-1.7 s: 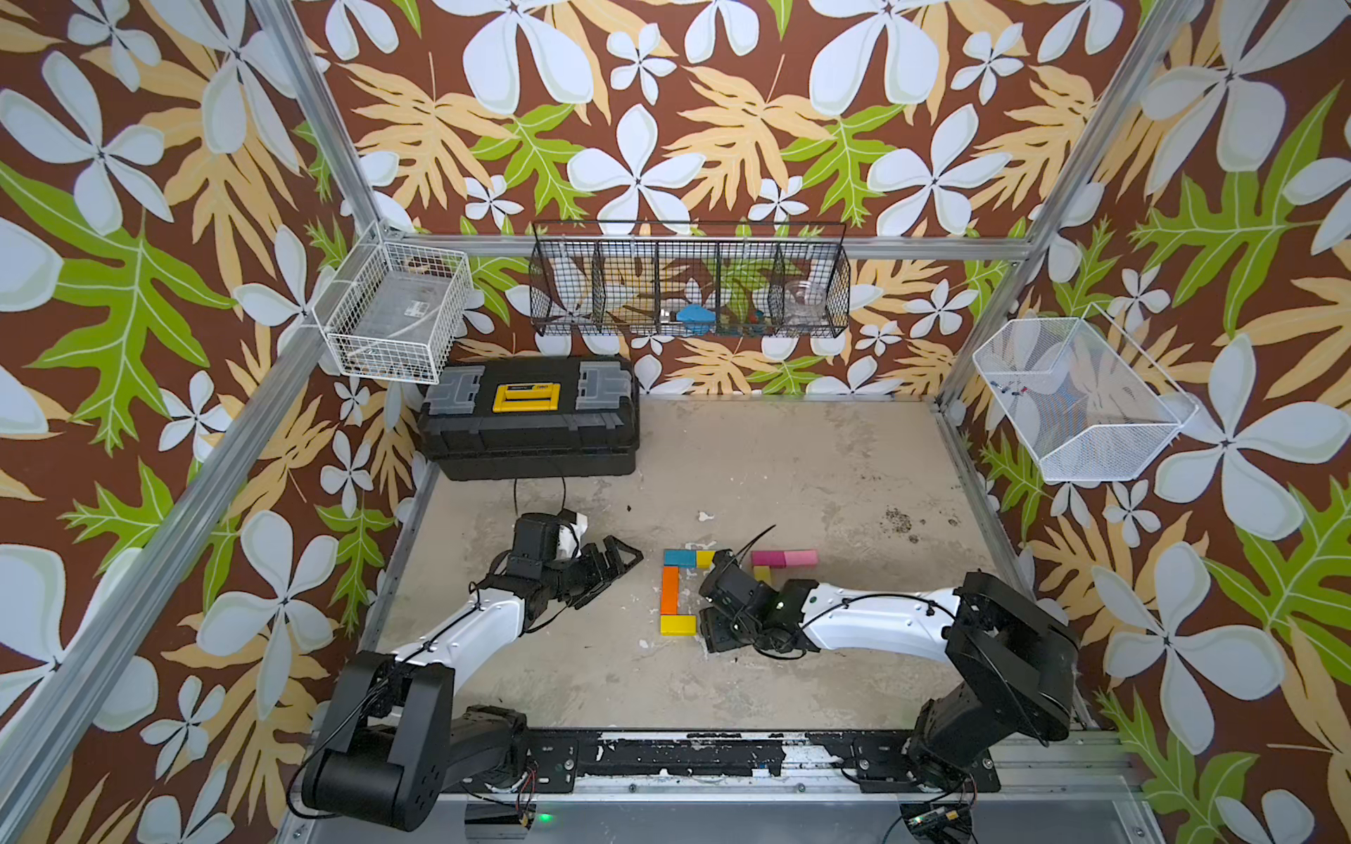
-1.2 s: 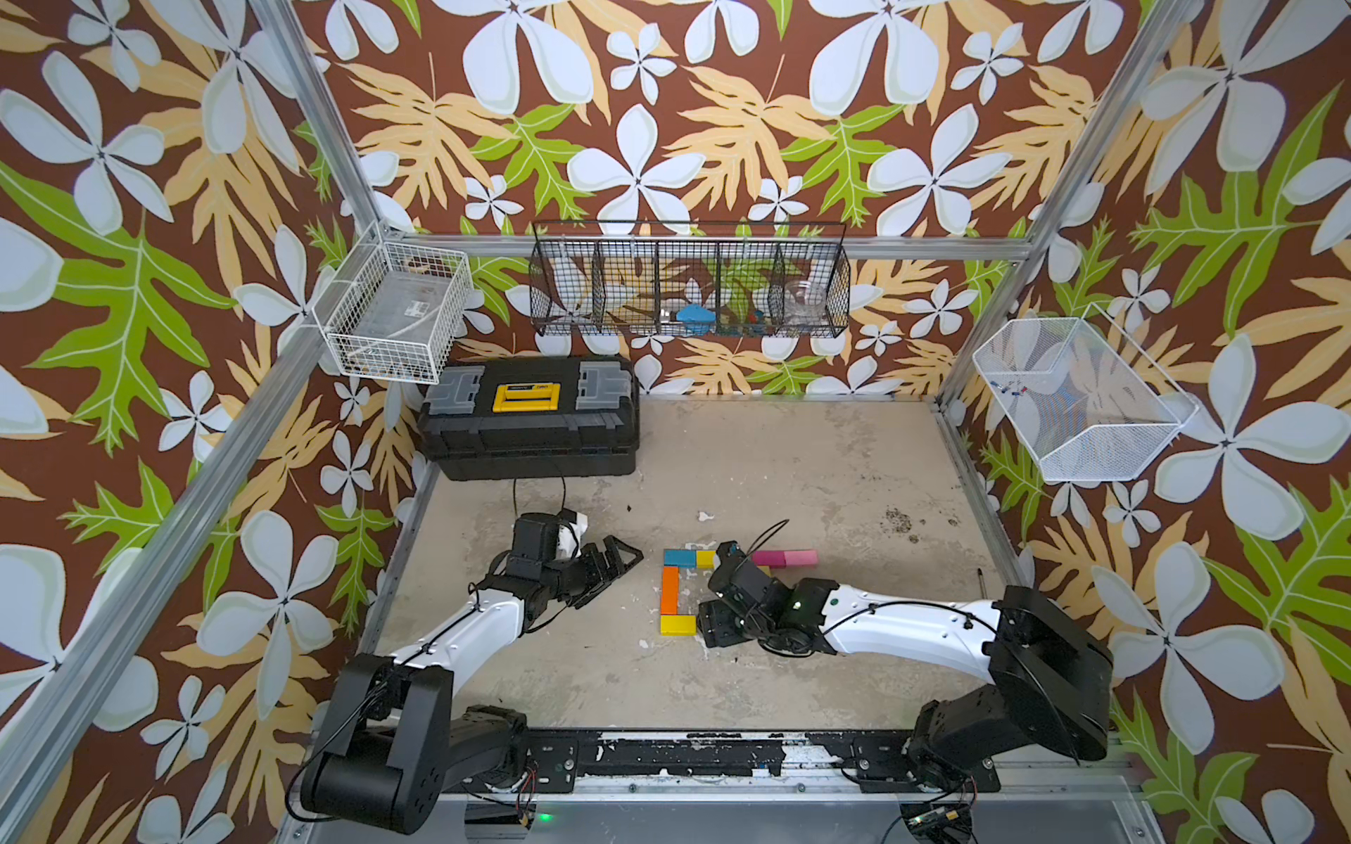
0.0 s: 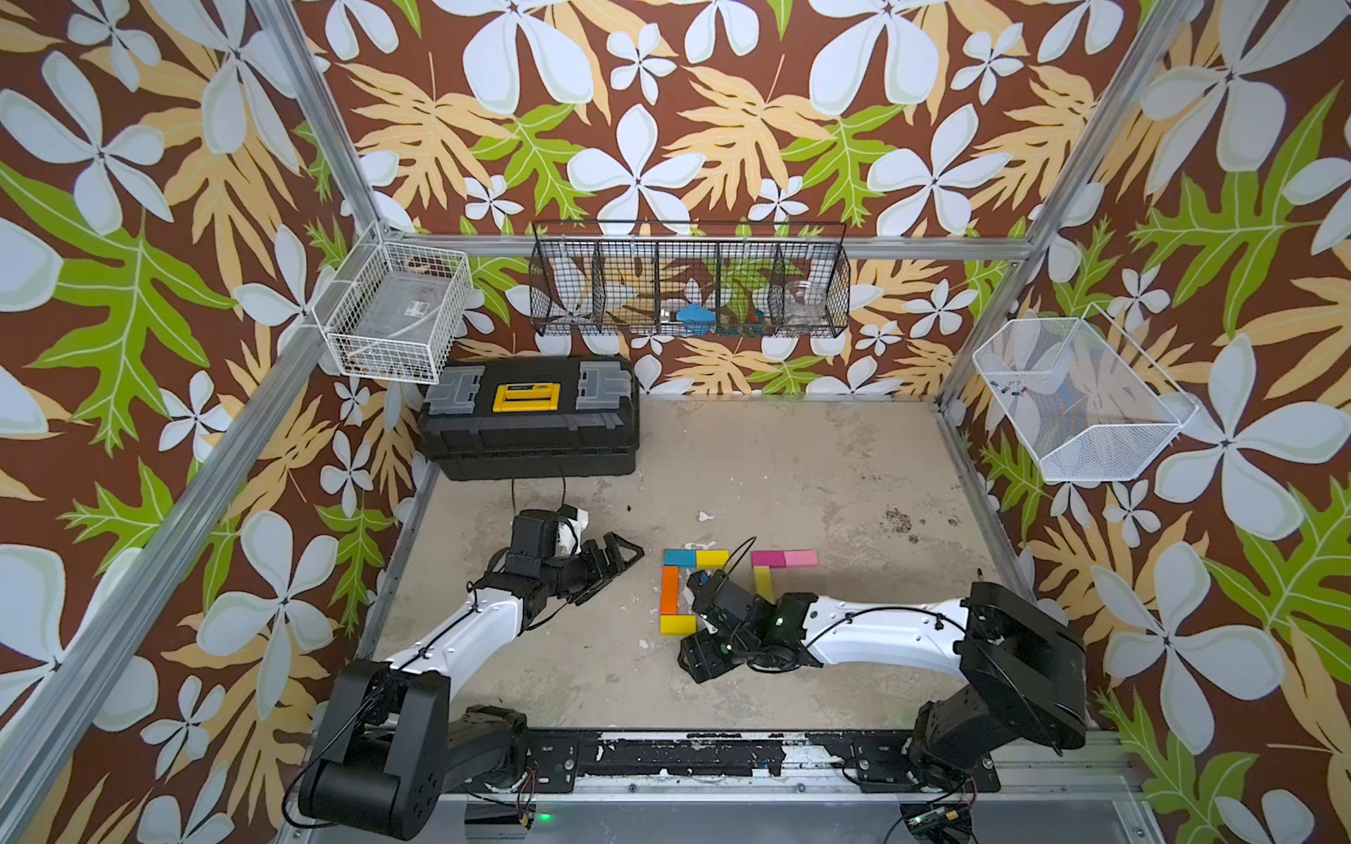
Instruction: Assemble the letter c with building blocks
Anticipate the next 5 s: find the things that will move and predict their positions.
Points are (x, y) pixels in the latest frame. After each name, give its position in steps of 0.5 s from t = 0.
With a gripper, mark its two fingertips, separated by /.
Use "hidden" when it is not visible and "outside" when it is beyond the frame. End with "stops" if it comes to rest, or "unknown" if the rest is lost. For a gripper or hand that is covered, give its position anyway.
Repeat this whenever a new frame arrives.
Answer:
robot's right gripper: (681, 663)/(714, 647) (678, 661)/(712, 645) (674, 645)/(708, 629) (705, 636)/(742, 625) (703, 641)/(740, 631) (699, 640)/(735, 631) (701, 643)/(736, 634) (698, 643)/(732, 635) (697, 644)/(731, 636) (694, 621)/(730, 609) (679, 620)/(712, 586)

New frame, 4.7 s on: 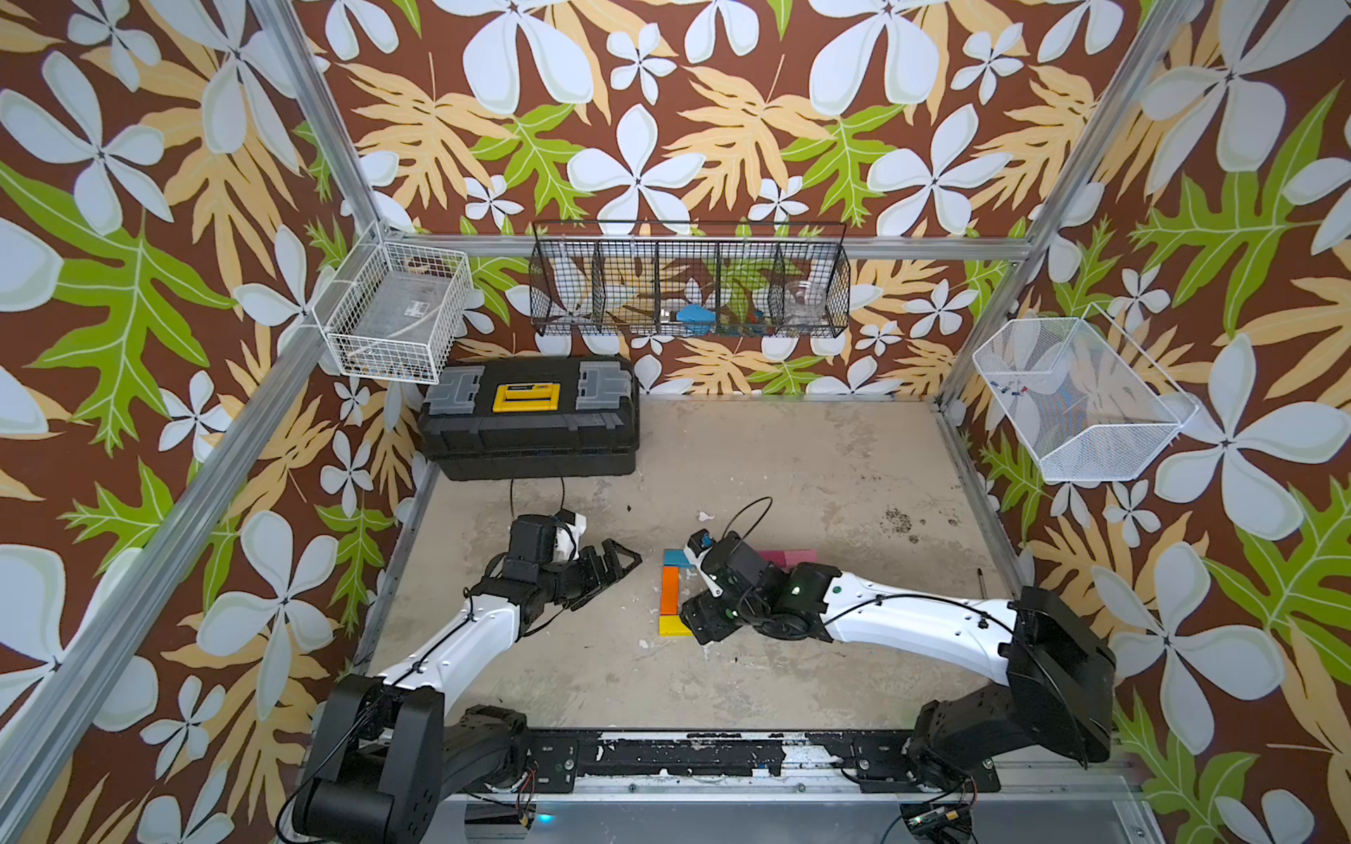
robot's left gripper: (607, 582)/(640, 559) (598, 556)/(631, 533) stops
robot's right gripper: (683, 617)/(718, 596) (675, 635)/(703, 596) (671, 638)/(696, 598) (671, 636)/(696, 597) (671, 636)/(696, 598) (671, 633)/(697, 595) (669, 648)/(700, 614) (671, 677)/(703, 650) stops

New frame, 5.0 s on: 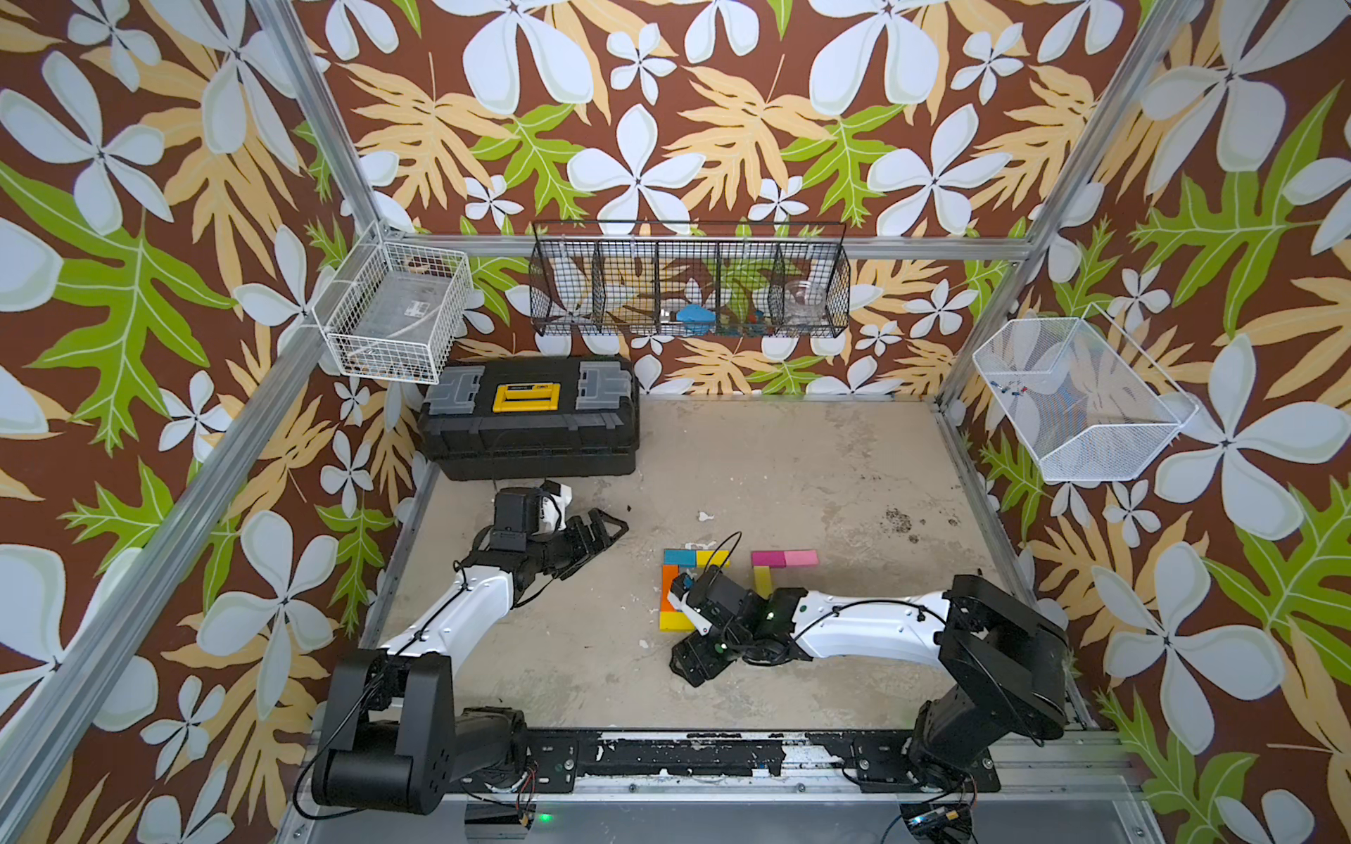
robot's left gripper: (595, 550)/(626, 527) (595, 550)/(626, 527) (593, 506)/(625, 486) (547, 466)/(597, 464) (530, 479)/(584, 479) (537, 478)/(589, 477) (545, 476)/(595, 474) (549, 478)/(597, 474) (551, 481)/(598, 476) (527, 501)/(581, 502) (517, 533)/(571, 532)
robot's right gripper: (673, 668)/(705, 643) (673, 666)/(705, 642) (726, 504)/(763, 496) (855, 457)/(904, 471) (821, 482)/(862, 488) (728, 616)/(763, 604) (704, 640)/(739, 625) (697, 641)/(732, 627) (694, 640)/(730, 626) (797, 491)/(845, 492) (871, 533)/(926, 541)

